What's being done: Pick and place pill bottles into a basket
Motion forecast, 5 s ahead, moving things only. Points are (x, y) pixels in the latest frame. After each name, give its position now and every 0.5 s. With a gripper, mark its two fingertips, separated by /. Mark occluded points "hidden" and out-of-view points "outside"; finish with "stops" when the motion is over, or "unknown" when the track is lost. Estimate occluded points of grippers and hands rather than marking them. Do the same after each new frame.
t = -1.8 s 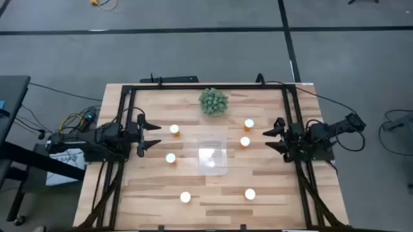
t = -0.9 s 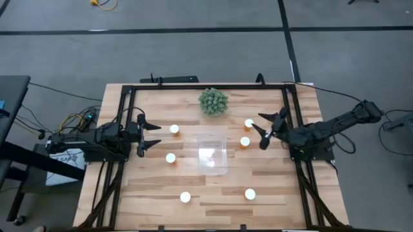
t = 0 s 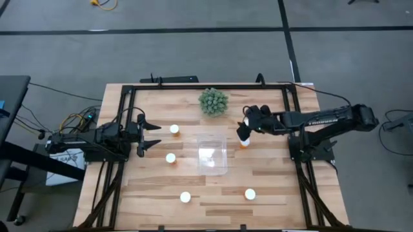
orange pill bottle with white cap: (248, 125) hidden hidden hidden hidden hidden (224, 120) (220, 137) (219, 140) stops
robot's right gripper: (238, 123)/(245, 116) (243, 126)/(253, 118) (242, 129)/(253, 120) (242, 128)/(251, 120) (244, 128)/(250, 122) (240, 125)/(245, 120) (224, 119)/(227, 114) (221, 140)/(222, 133) (219, 143)/(220, 135) stops

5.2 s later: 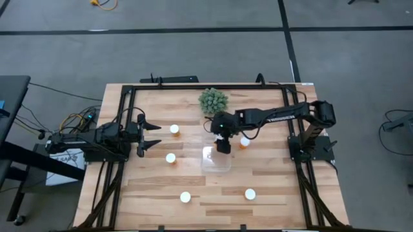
robot's right gripper: (215, 143)/(216, 133) (225, 135)/(225, 124) (242, 141)/(243, 130) (244, 143)/(244, 133) (245, 147)/(246, 137) (243, 149)/(244, 138) (242, 151)/(243, 139) (244, 150)/(244, 135) (243, 153)/(243, 139) (239, 151)/(239, 139) (241, 149)/(241, 141)

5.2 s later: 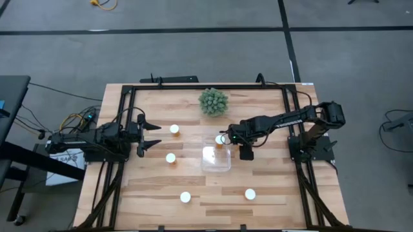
orange pill bottle with white cap: (240, 145) (237, 142) (233, 136) (228, 140) (224, 144) (220, 149) (220, 148) (220, 147) hidden (222, 147) (222, 147)
robot's right gripper: (241, 148)/(241, 142) (239, 145)/(239, 138) (233, 140)/(233, 132) (226, 148)/(225, 140) (225, 154)/(224, 147) (221, 154)/(220, 147) (222, 152)/(221, 145) (222, 153)/(221, 143) (220, 149)/(219, 139) (227, 154)/(225, 143) (237, 156)/(233, 144)

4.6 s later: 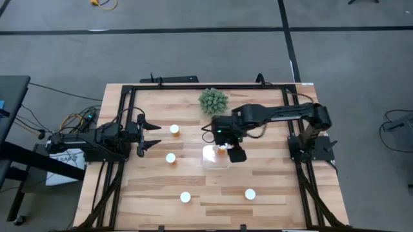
robot's right gripper: (229, 155)/(226, 143) (245, 159)/(240, 147) (265, 181)/(258, 170) (269, 186)/(261, 175) (265, 194)/(258, 182) (260, 200)/(253, 188) (256, 200)/(250, 188) (256, 201)/(249, 190) (255, 199)/(247, 188) (254, 199)/(247, 189) (252, 201)/(244, 191)

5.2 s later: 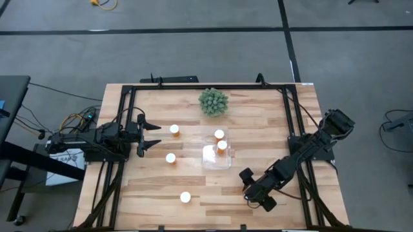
orange pill bottle with white cap: (249, 195) hidden (232, 187) (224, 158) (224, 155) (223, 160) stops
robot's right gripper: (251, 201)/(243, 191) (248, 199)/(243, 192) (233, 192)/(228, 184) (219, 162)/(217, 154) (221, 158)/(219, 150) (222, 165)/(220, 157) (222, 168)/(220, 161) (223, 168)/(220, 158) (217, 166)/(214, 156) (225, 159)/(223, 149) (229, 146)/(231, 139)

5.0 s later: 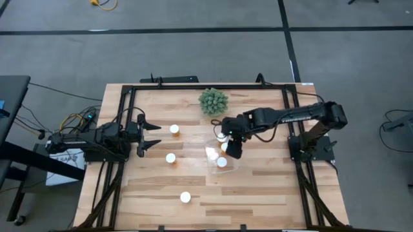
robot's right gripper: (229, 146)/(231, 139) (228, 143)/(233, 135) (226, 137)/(231, 132) (226, 130)/(229, 124) (238, 140)/(236, 134) (267, 162)/(262, 156) (280, 165)/(273, 160) (286, 167)/(279, 162) (290, 170)/(283, 166) (280, 174)/(274, 170) (269, 165)/(265, 160)

